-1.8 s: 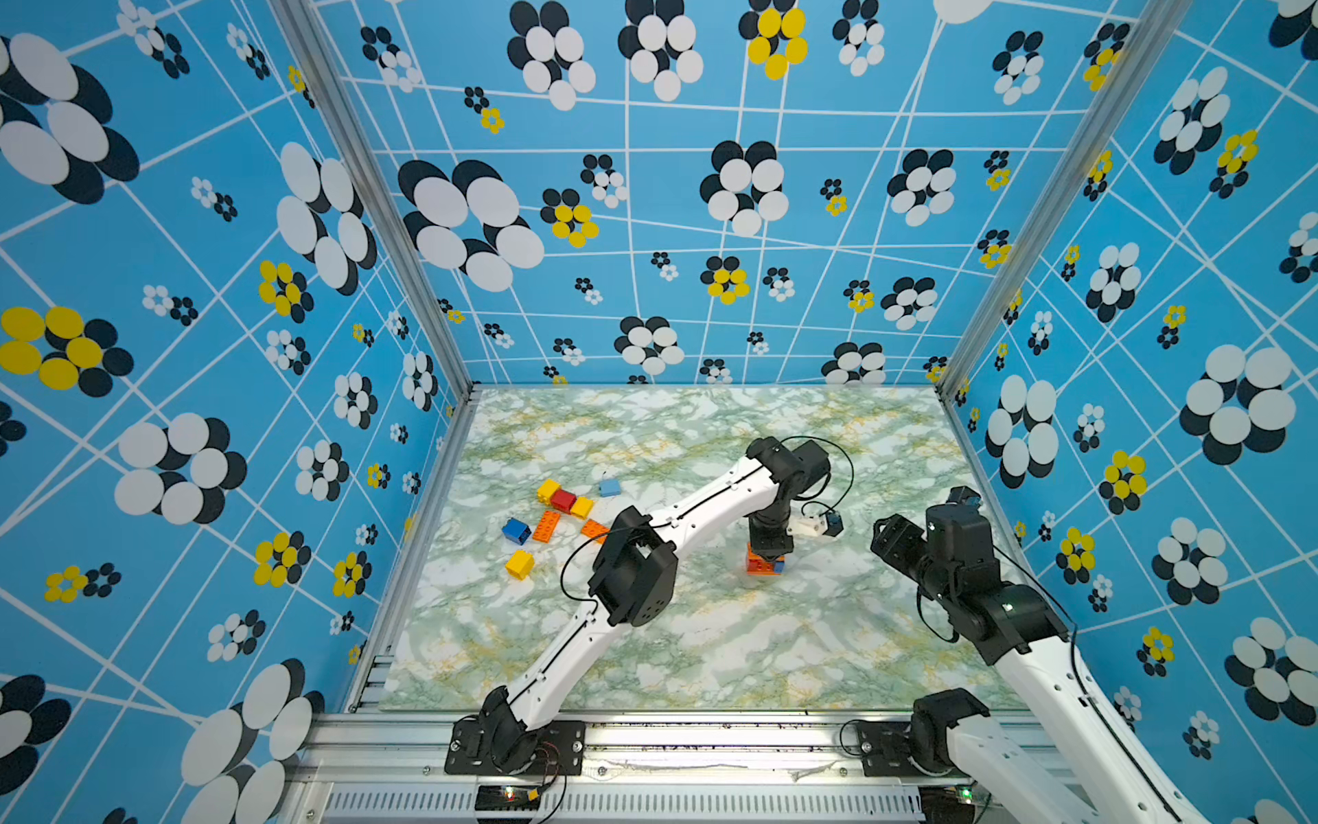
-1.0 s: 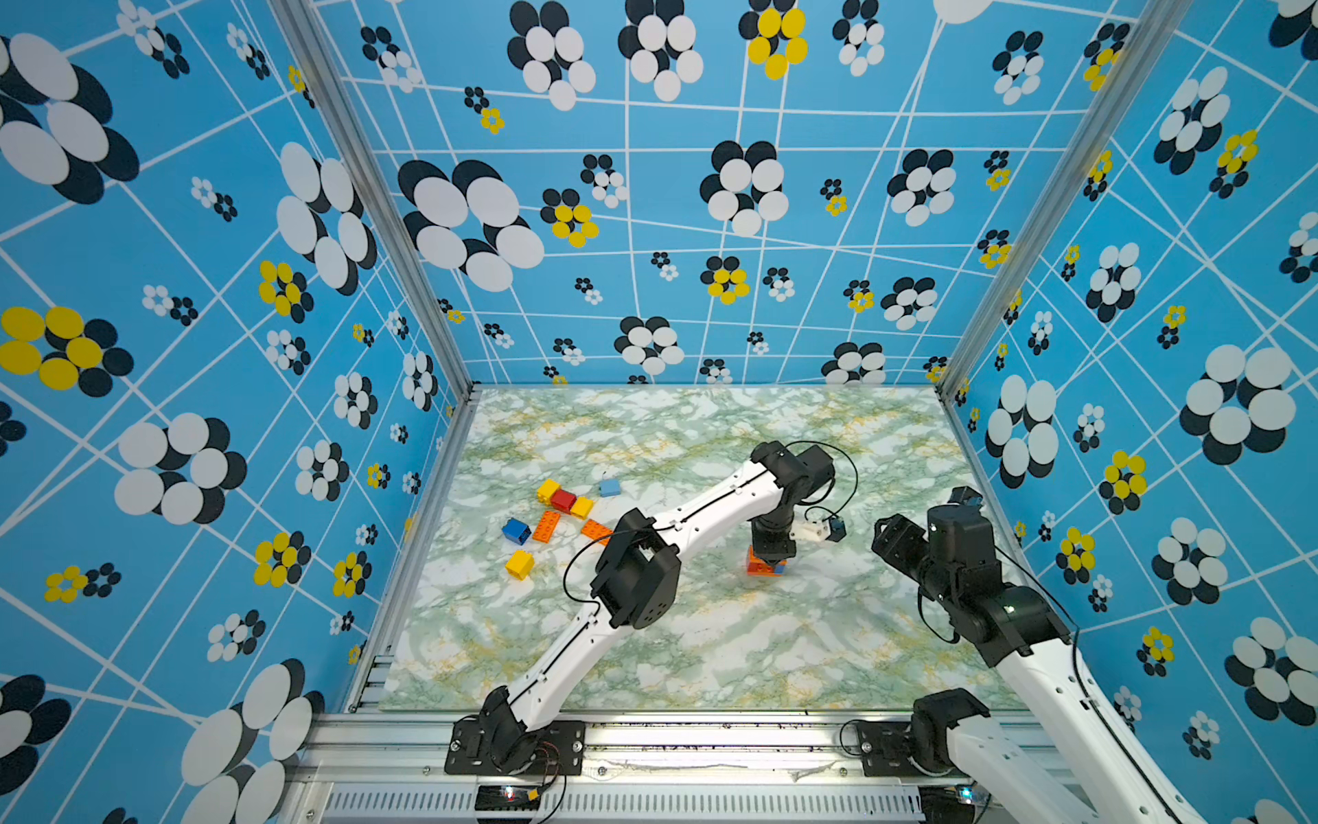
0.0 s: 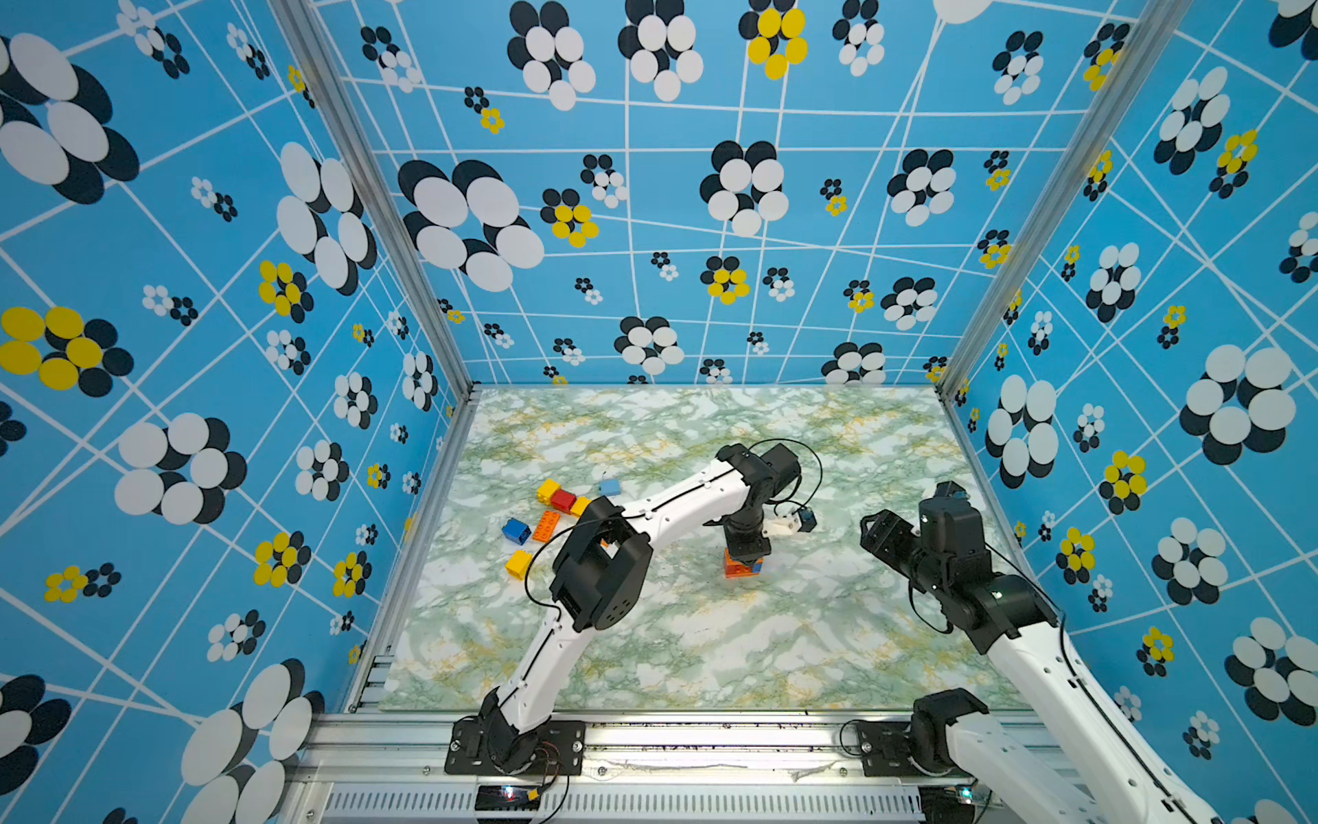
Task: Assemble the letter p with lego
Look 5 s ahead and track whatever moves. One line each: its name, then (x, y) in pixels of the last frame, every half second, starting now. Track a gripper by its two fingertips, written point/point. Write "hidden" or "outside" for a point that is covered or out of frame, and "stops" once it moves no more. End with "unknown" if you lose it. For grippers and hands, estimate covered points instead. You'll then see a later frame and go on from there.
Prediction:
robot's left gripper: (747, 548)/(750, 564) (748, 524)/(759, 555) (693, 540)/(725, 547) (711, 543)/(738, 542) (714, 554)/(735, 551) (721, 552)/(734, 550) (720, 551)/(734, 550) (709, 552)/(734, 551) (656, 521)/(684, 517) (514, 541)/(548, 526) (507, 567)/(545, 551)
robot's right gripper: (864, 521)/(897, 542) (853, 519)/(884, 540) (783, 534)/(811, 544) (756, 543)/(777, 548) (751, 551)/(764, 553) (751, 550)/(761, 551) (754, 553)/(765, 554) (752, 542)/(768, 543) (764, 531)/(787, 531) (800, 521)/(833, 522) (803, 518)/(837, 520)

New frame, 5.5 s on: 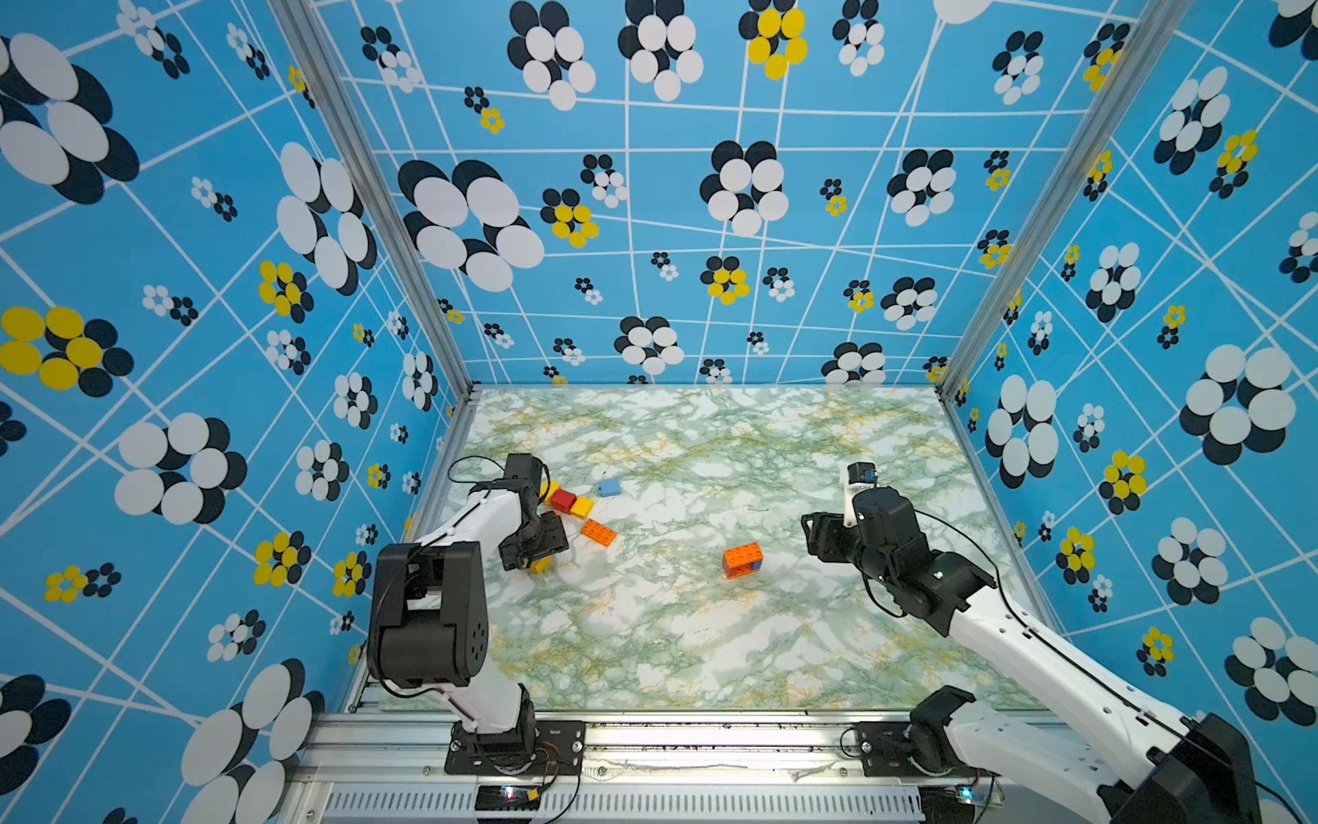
yellow lego brick: (540, 562) (549, 560) (561, 558) (615, 533) (692, 535) (713, 546) (710, 551) (698, 558) hidden hidden hidden
robot's left gripper: (525, 561)/(560, 549) (528, 560)/(561, 551) (545, 559)/(562, 556) (601, 526)/(619, 526) (696, 537)/(709, 549) (708, 544)/(720, 558) (707, 550)/(719, 564) (594, 512)/(641, 527) (510, 547)/(563, 533) (502, 558)/(553, 537) (483, 566)/(529, 540)
robot's right gripper: (804, 519)/(838, 521) (803, 519)/(838, 521) (804, 519)/(838, 521) (792, 521)/(824, 527) (743, 526)/(767, 531) (715, 544)/(733, 548) (710, 552)/(721, 554) (701, 547)/(716, 547) (682, 576)/(698, 574) (685, 576)/(704, 574) (672, 562)/(701, 558)

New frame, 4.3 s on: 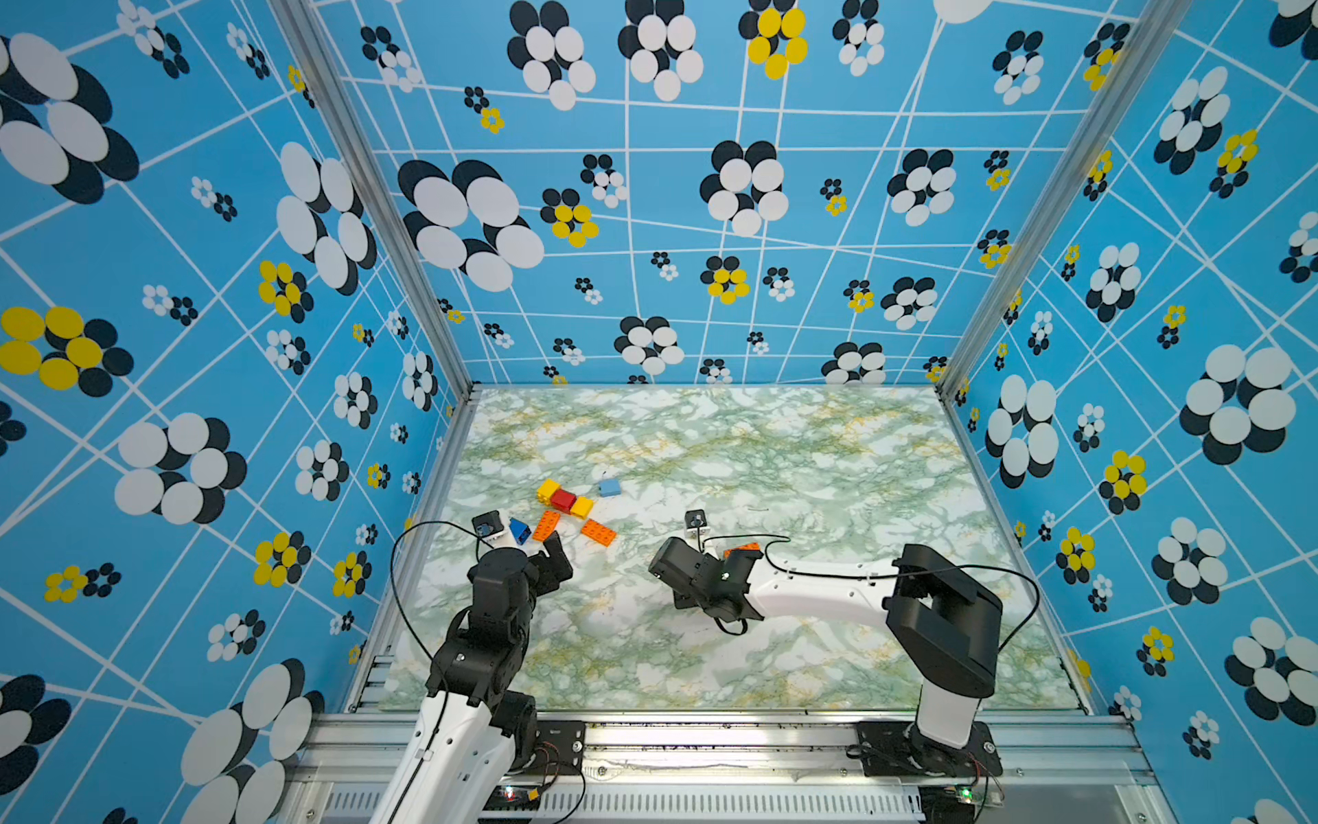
dark blue lego brick: (515, 529) hidden hidden hidden hidden hidden hidden (687, 563) (692, 575) (697, 588) (711, 589)
robot's left gripper: (504, 554)/(556, 535) (489, 569)/(537, 544) (489, 554)/(529, 531) (505, 545)/(535, 524) (511, 544)/(532, 529) (513, 536)/(528, 526) (588, 508)/(605, 505) (687, 571)/(700, 582) (696, 595)/(707, 610) (699, 594)/(709, 611) (681, 576)/(707, 614)
robot's right gripper: (686, 576)/(702, 574) (677, 574)/(705, 570) (689, 544)/(720, 537) (727, 552)/(760, 543) (732, 559)/(764, 551) (732, 570)/(763, 561) (728, 575)/(759, 572) (714, 567)/(740, 569) (715, 582)/(738, 585) (697, 591)/(716, 595) (704, 588)/(717, 588)

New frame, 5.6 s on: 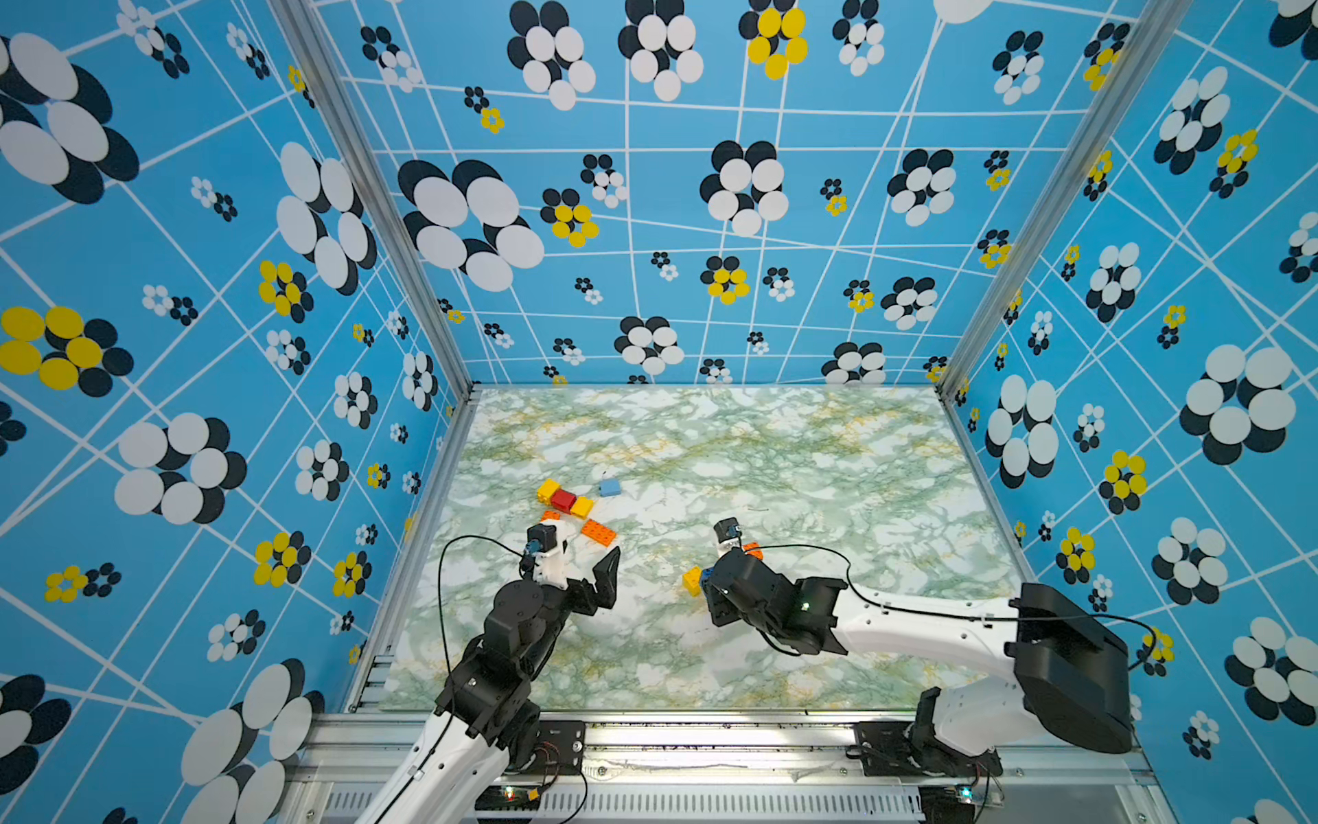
robot's right gripper: (704, 583)/(719, 578) (690, 571)/(705, 565) (687, 574)/(701, 566) (685, 578)/(699, 568) (687, 581)/(700, 572) (686, 580)/(700, 571) (683, 579)/(697, 570) (662, 569)/(676, 561) (667, 569)/(681, 562) (694, 578)/(711, 577) (693, 585)/(714, 584)

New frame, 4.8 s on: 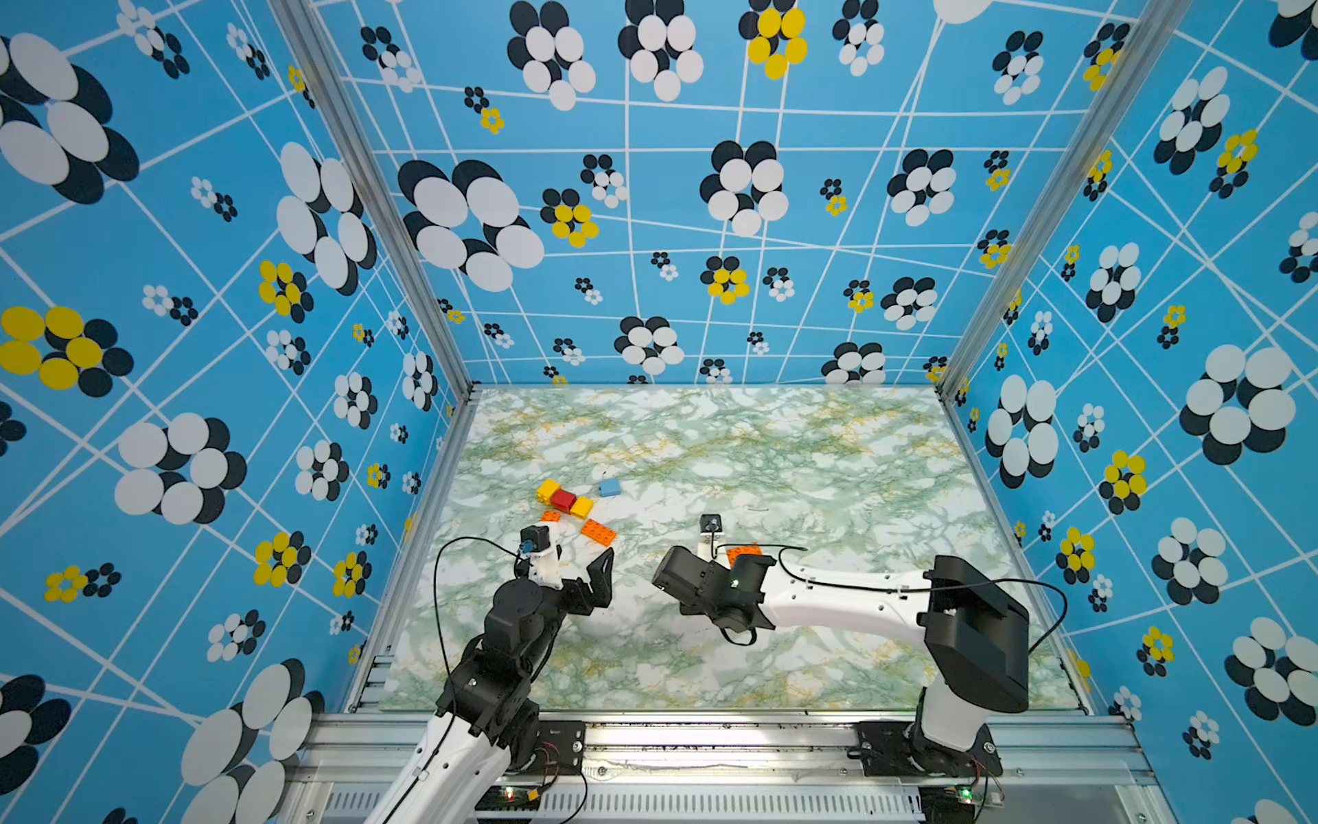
robot's left gripper: (561, 548)/(611, 551) (561, 548)/(611, 551) (565, 549)/(614, 553) (565, 549)/(614, 553) (565, 550)/(615, 554) (566, 550)/(615, 554) (566, 549)/(615, 554) (566, 549)/(615, 554) (567, 549)/(616, 553) (602, 552)/(645, 563) (626, 553)/(657, 563)
robot's right gripper: (695, 583)/(712, 582) (690, 588)/(719, 585) (721, 557)/(759, 531) (744, 564)/(767, 524) (747, 576)/(759, 534) (743, 574)/(751, 534) (741, 570)/(747, 542) (744, 574)/(748, 550) (745, 569)/(748, 553) (742, 564)/(743, 547) (731, 578)/(730, 560)

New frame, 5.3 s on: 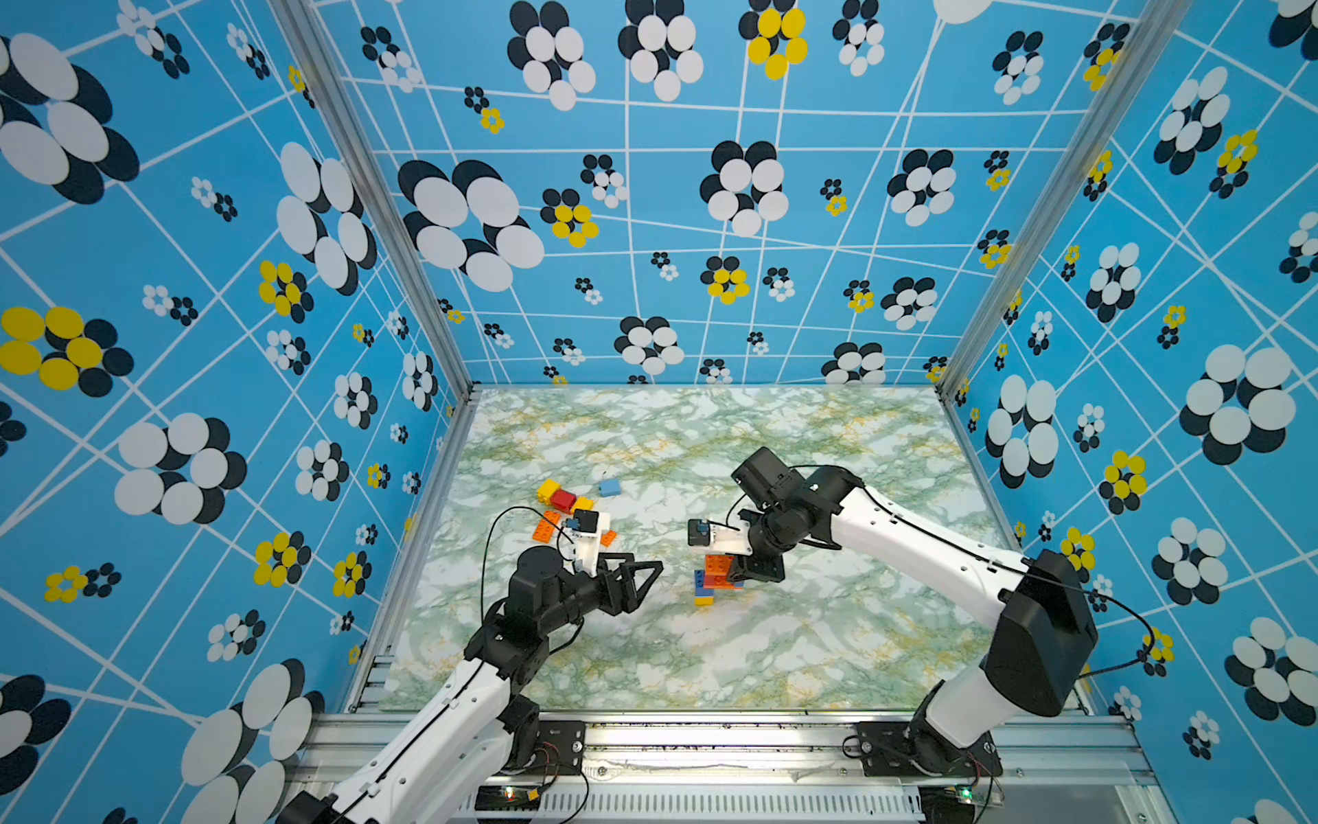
robot's left gripper: (634, 557)/(661, 565) (640, 560)/(664, 568) (643, 562)/(665, 569) (671, 572)/(689, 578) (681, 564)/(698, 569) (690, 556)/(706, 560) stops
robot's right gripper: (730, 579)/(729, 561) (723, 575)/(722, 557) (722, 575)/(720, 557) (721, 577)/(719, 560) (723, 578)/(721, 560) (722, 578)/(720, 561) (722, 578)/(720, 561) (719, 579)/(716, 556) (714, 578)/(712, 551) (710, 565)/(711, 538) (710, 561)/(712, 539)

